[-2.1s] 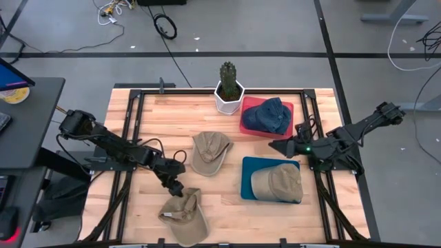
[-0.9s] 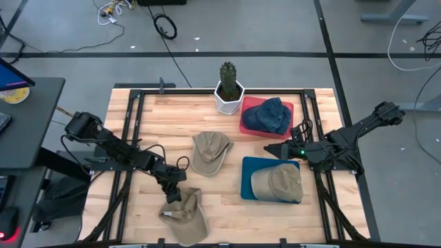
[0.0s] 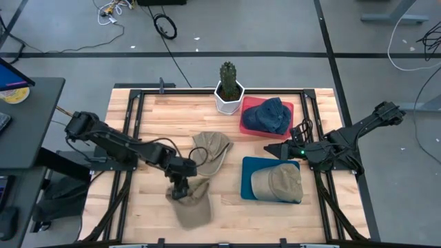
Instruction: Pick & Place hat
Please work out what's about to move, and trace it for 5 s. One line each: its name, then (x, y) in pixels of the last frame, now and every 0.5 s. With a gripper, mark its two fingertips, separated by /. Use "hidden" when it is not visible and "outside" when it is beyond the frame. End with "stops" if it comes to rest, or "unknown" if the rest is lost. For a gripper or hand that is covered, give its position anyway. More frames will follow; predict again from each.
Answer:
tan baseball cap: (190, 201) (194, 158) (203, 127) (209, 114) (215, 116) (227, 129) (228, 130) (227, 131) (227, 132) (229, 128) (247, 136)
robot's left gripper: (188, 188)/(188, 188) (192, 155)/(192, 156) (195, 116)/(195, 116) (202, 109)/(202, 109) (209, 112)/(209, 112) (221, 122)/(221, 122) (228, 129)/(228, 129) (228, 131)/(228, 132) (227, 133)/(228, 135) (210, 128)/(214, 135) (200, 119)/(204, 127)
robot's right gripper: (264, 148)/(268, 146) (264, 148)/(268, 146) (263, 147)/(267, 146) (259, 130)/(258, 136) (244, 123)/(240, 133) (236, 120)/(232, 132) (231, 114)/(228, 125) (229, 119)/(229, 126) (229, 121)/(229, 122) (233, 119)/(233, 119) (249, 129)/(249, 129)

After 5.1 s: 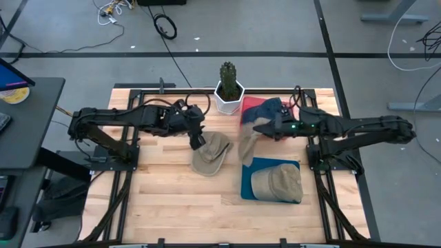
tan baseball cap: (252, 138) (262, 155) (270, 175) (272, 178) (272, 180) (273, 180) (273, 180) (272, 180) (270, 181) (267, 182) (265, 183)
robot's left gripper: (200, 119)/(204, 127) (198, 117)/(203, 126) (197, 116)/(202, 124) (197, 115)/(202, 124) (211, 122)/(214, 132) (223, 138)/(223, 143) (220, 139)/(220, 139) (205, 132)/(205, 133) stops
robot's right gripper: (253, 128)/(253, 128) (265, 149)/(265, 149) (271, 167)/(271, 167) (273, 171)/(273, 171) (273, 173)/(273, 173) (273, 173)/(273, 173) (272, 172)/(272, 172) (272, 172)/(272, 172) (268, 175)/(268, 175) (266, 177)/(266, 177) (265, 173)/(265, 173)

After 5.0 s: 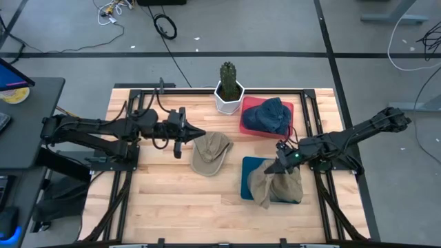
tan baseball cap: (265, 183) (266, 180) (268, 178) (272, 178) (277, 179) (285, 177) (283, 181) stops
robot's right gripper: (265, 173)/(265, 173) (266, 169)/(266, 169) (272, 171)/(272, 171) (277, 170)/(277, 170) (283, 172)/(283, 172) (288, 169)/(288, 169) (287, 180)/(290, 178) (297, 192)/(304, 189) (271, 172)/(271, 173) (264, 195)/(265, 193) (268, 198)/(268, 198)

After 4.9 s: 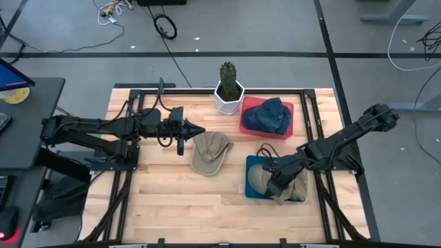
tan baseball cap: (211, 152) (211, 152) (211, 152) (211, 152) (211, 152) (211, 152) (211, 152) (211, 153) (214, 155) (218, 144) (212, 118)
robot's left gripper: (205, 130)/(205, 130) (205, 129)/(205, 129) (204, 128)/(205, 128) (204, 128)/(204, 128) (201, 132)/(201, 134) (185, 147)/(193, 151) (185, 157)/(195, 163) (193, 159)/(202, 164) (197, 163)/(199, 164) (199, 154)/(199, 154) (193, 132)/(193, 132)
robot's right gripper: (264, 198)/(265, 198) (281, 196)/(281, 196) (281, 185)/(281, 185) (285, 189)/(285, 189) (285, 196)/(286, 194) (260, 175)/(263, 171) (250, 160)/(253, 155) (250, 158)/(253, 153) (249, 158)/(252, 153) (249, 157)/(252, 152) (243, 143)/(244, 142)

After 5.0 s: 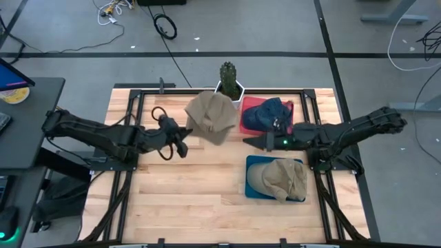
tan baseball cap: (212, 116) (217, 111) (218, 116) (221, 121) (222, 123) (223, 124) (226, 131) (244, 147) (266, 163) (275, 170) (275, 172)
robot's left gripper: (192, 130)/(193, 130) (189, 108)/(189, 109) (193, 111)/(194, 111) (195, 115)/(196, 115) (199, 119)/(200, 120) (199, 118)/(200, 121) (191, 126)/(195, 134) (178, 126)/(184, 134) (182, 129)/(187, 136) (191, 142)/(191, 142) (195, 154)/(195, 154)
robot's right gripper: (243, 141)/(244, 140) (247, 121)/(244, 126) (244, 119)/(240, 128) (241, 109)/(236, 122) (240, 110)/(238, 116) (239, 114)/(239, 114) (240, 112)/(240, 113) (252, 138)/(252, 138) (273, 152)/(273, 152) (279, 160)/(279, 160) (280, 162)/(280, 162)

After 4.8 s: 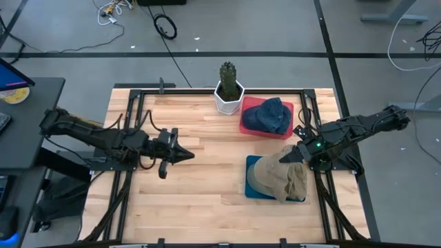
robot's left gripper: (195, 156)/(195, 156) (196, 150)/(196, 151) (196, 151)/(196, 151) (196, 151)/(196, 152) (196, 150)/(196, 150) (196, 149)/(196, 149) (196, 149)/(196, 149) (196, 148)/(196, 148) (196, 148)/(196, 148) (196, 148)/(196, 148) (197, 142)/(197, 142)
robot's right gripper: (280, 161)/(280, 161) (272, 172)/(272, 172) (270, 179)/(270, 178) (280, 176)/(281, 175) (281, 179)/(281, 179) (279, 179)/(279, 179) (278, 183)/(279, 183) (279, 183)/(282, 182) (281, 185)/(288, 182) (294, 182)/(301, 180) (298, 169)/(301, 168)

